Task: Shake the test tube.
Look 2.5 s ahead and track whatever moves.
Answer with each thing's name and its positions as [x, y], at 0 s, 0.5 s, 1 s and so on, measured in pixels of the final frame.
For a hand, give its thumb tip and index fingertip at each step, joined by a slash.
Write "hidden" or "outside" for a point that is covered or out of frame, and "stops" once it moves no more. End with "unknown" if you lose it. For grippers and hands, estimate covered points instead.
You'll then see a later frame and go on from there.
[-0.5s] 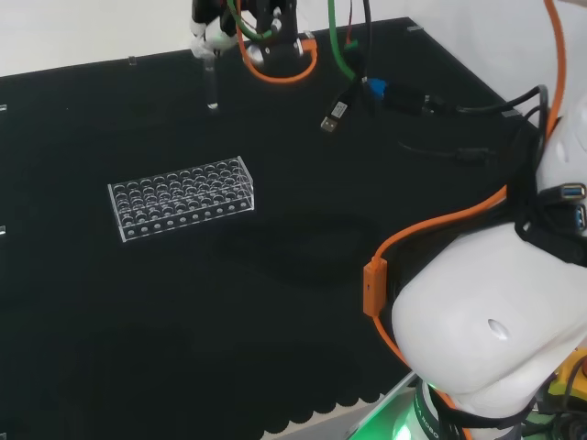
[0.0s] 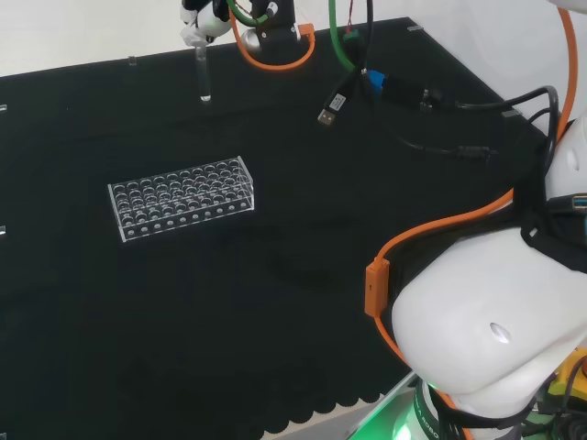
clear test tube: [202, 69] [172, 91] [213, 93] [224, 88] [203, 95] [186, 101]
five-fingered robot hand: [201, 40]/[189, 38] [171, 62]/[159, 59] [209, 65]/[196, 61] [220, 60]/[207, 57] [199, 67]/[186, 63] [182, 72]/[170, 69]

